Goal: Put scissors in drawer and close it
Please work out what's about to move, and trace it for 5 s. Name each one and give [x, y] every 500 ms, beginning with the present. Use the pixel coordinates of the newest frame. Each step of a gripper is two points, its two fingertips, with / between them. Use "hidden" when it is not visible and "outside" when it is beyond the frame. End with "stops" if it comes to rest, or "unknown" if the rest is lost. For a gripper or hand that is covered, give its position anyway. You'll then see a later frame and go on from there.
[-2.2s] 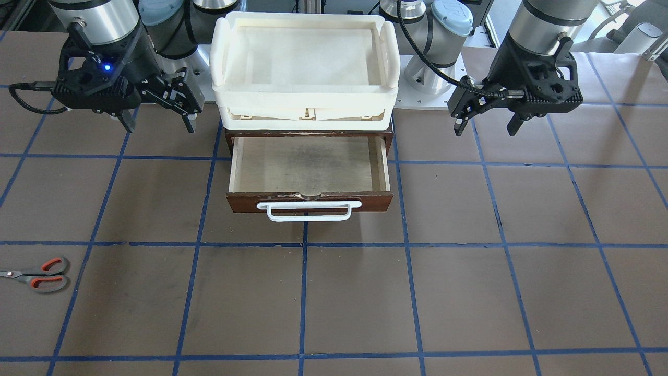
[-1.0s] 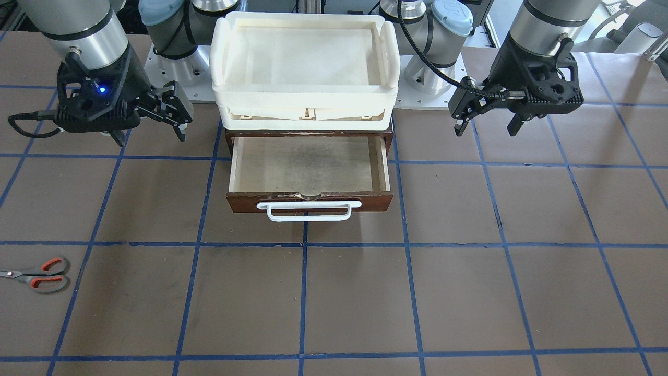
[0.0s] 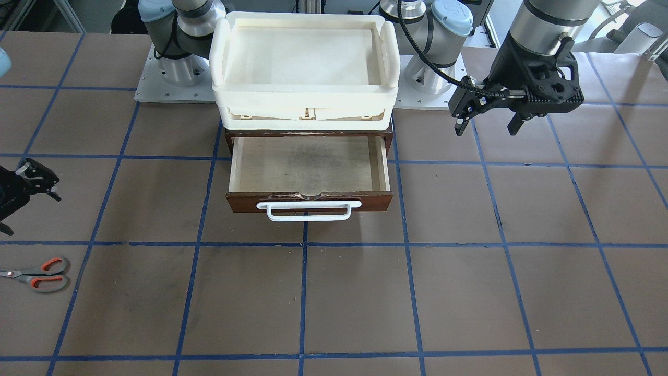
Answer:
orange and grey handled scissors: [25, 275] [25, 275] [25, 275] [25, 275] [25, 275] [25, 275] [24, 274] [24, 273] [26, 269] [60, 236] [93, 203]
robot's right gripper: [87, 189]/[52, 217] [61, 213]/[35, 247] [57, 227]/[43, 262] [66, 234]/[58, 267] [69, 235]/[62, 266] [69, 235]/[63, 265] [70, 237]/[64, 263] [66, 245]/[64, 257] [61, 244]/[59, 256] [45, 228]/[42, 241] [80, 193]/[78, 207]

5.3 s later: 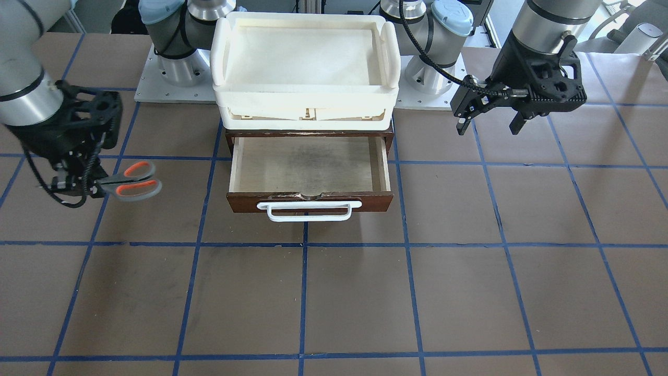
orange and grey handled scissors: [115, 182] [209, 175] [295, 168] [301, 171] [307, 174] [308, 182] stops
robot's left gripper: [514, 122]/[463, 125] [514, 122]/[464, 125] [514, 122]/[464, 125] [514, 122]/[464, 125] [514, 122]/[464, 124] [515, 122]/[465, 124] [519, 123]/[468, 125] [520, 128]/[469, 131] [496, 156]/[447, 160] [441, 190]/[394, 195] [393, 209]/[351, 217]
robot's right gripper: [139, 176]/[138, 190] [246, 160]/[245, 174] [296, 157]/[297, 170] [310, 157]/[312, 169] [311, 158]/[313, 170] [309, 152]/[313, 180] [297, 147]/[291, 186] [264, 141]/[229, 174] [198, 129]/[142, 146] [164, 111]/[107, 117] [177, 121]/[124, 124]

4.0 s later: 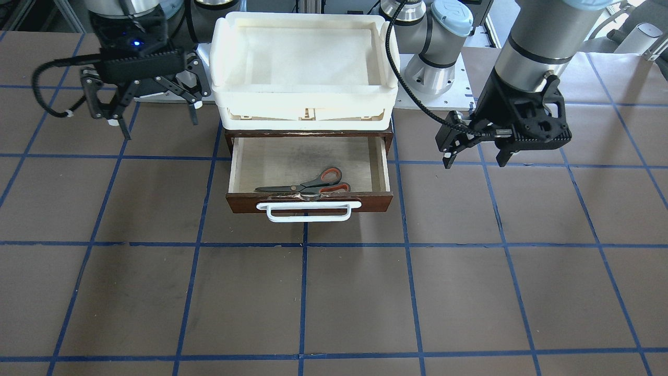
orange and grey handled scissors: [308, 186] [308, 186] [308, 186] [308, 186] [308, 186] [308, 184] [308, 181] [308, 176] [308, 170] [308, 165] [308, 162]
wooden drawer with white handle: [309, 175] [309, 175] [309, 175] [309, 175] [309, 175] [310, 173] [311, 171] [311, 166] [310, 160] [310, 156] [310, 151]
robot's left gripper: [501, 153]/[451, 157] [446, 187]/[399, 192] [397, 208]/[354, 215] [365, 219]/[325, 229] [355, 216]/[317, 227] [355, 211]/[318, 221] [354, 206]/[316, 216] [356, 197]/[319, 208] [356, 188]/[319, 199] [357, 182]/[320, 193] [359, 172]/[322, 182]
robot's right gripper: [206, 131]/[151, 149] [163, 112]/[105, 119] [176, 120]/[123, 123] [177, 126]/[126, 125] [179, 124]/[129, 121] [178, 126]/[128, 124] [182, 129]/[132, 127] [185, 133]/[135, 131] [194, 131]/[144, 131] stops

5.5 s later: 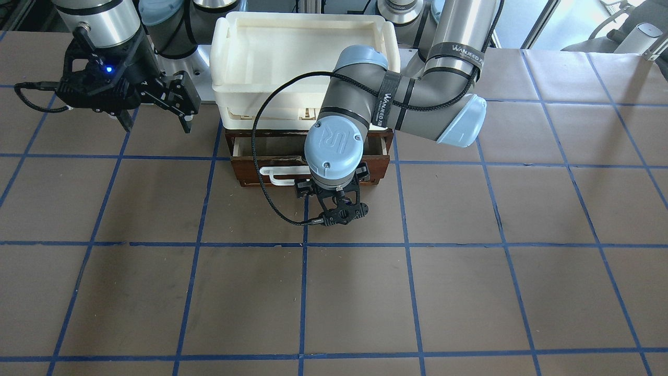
wooden drawer with white handle: [310, 147] [310, 142] [309, 139] [309, 135] stops
robot's left gripper: [359, 163]/[322, 173] [359, 154]/[323, 165] [358, 150]/[323, 160] [360, 144]/[324, 154] [357, 139]/[322, 149] [357, 145]/[321, 155] [378, 178]/[335, 184] [434, 192]/[384, 191] [499, 172]/[444, 172] [526, 151]/[473, 152] [518, 140]/[468, 145]

